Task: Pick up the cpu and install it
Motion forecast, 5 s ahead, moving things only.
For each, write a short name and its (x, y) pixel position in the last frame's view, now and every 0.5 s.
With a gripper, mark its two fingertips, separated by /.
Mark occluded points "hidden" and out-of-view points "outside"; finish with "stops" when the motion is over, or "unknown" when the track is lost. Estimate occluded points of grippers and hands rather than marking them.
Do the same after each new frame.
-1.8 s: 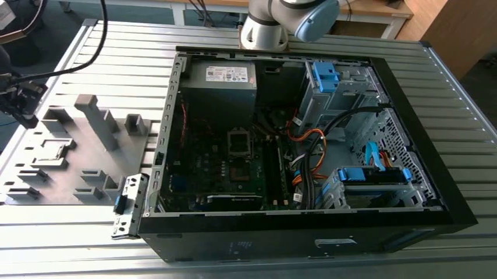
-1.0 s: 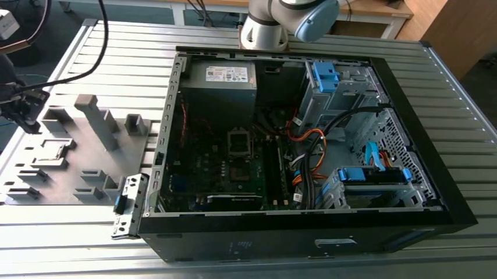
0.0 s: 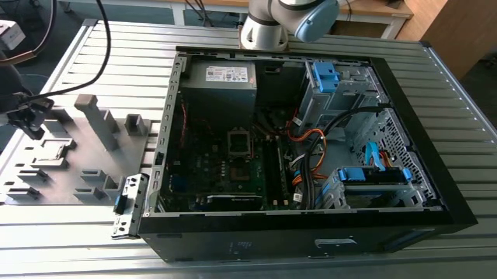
gripper: (40, 136)/(39, 136) (42, 138)/(41, 138) (44, 141)/(43, 141) (45, 143)/(45, 143) (47, 145)/(47, 145) (48, 147)/(48, 147) (49, 148)/(48, 148) (49, 148)/(48, 148) (50, 148)/(47, 148) (55, 148)/(41, 147) (58, 148)/(36, 147)

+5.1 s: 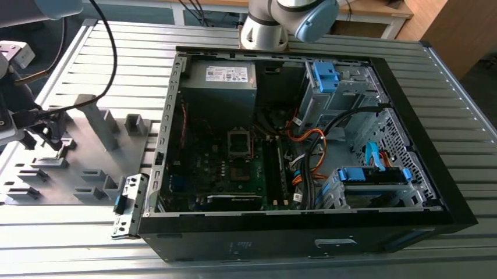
gripper: (59, 148)/(35, 147) (60, 149)/(37, 148) (62, 151)/(39, 150) (62, 151)/(38, 151) (64, 152)/(36, 151) (66, 153)/(39, 152) stops

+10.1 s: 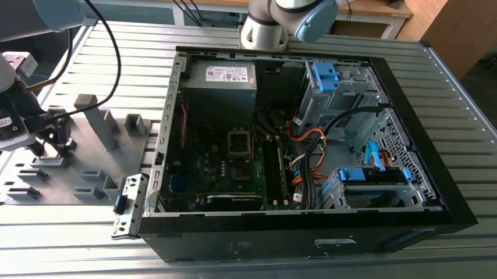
silver square CPU: (50, 153) (50, 153) (50, 152) (49, 152) (49, 151) (49, 151) (48, 150) (47, 148) (44, 145) (40, 141) (35, 136)
gripper: (64, 152)/(43, 153) (64, 153)/(44, 153) (64, 153)/(44, 153) (63, 152)/(43, 152) (62, 151)/(42, 151) (62, 151)/(42, 151) (62, 151)/(42, 151) (61, 150)/(41, 150) (59, 147)/(38, 148) (55, 143)/(34, 143) (51, 138)/(29, 138)

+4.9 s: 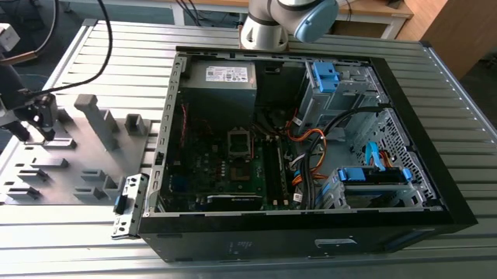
silver square CPU: (36, 137) (31, 131) (25, 124) (18, 116) (11, 107) (5, 99) hidden hidden hidden hidden (2, 88)
gripper: (52, 139)/(30, 139) (47, 133)/(25, 134) (42, 127)/(18, 127) (35, 119)/(11, 119) (29, 111)/(3, 111) (21, 102)/outside (14, 94)/outside (11, 90)/outside (10, 90)/outside (12, 90)/outside (18, 90)/outside

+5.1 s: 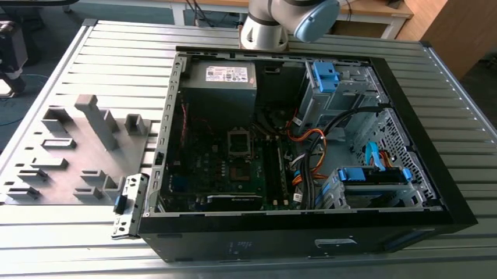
silver square CPU: (2, 88) (12, 88) (22, 89) (36, 89) (50, 90) (64, 91) (78, 91) (91, 92) (105, 92) (118, 93) (131, 93)
gripper: (19, 90)/outside (27, 90)/outside (38, 90)/(10, 90) (51, 91)/(23, 91) (65, 92)/(38, 91) (79, 92)/(52, 92) (92, 93)/(65, 92) (105, 93)/(79, 93) (118, 94)/(92, 93) (132, 94)/(106, 94) (145, 95)/(119, 94)

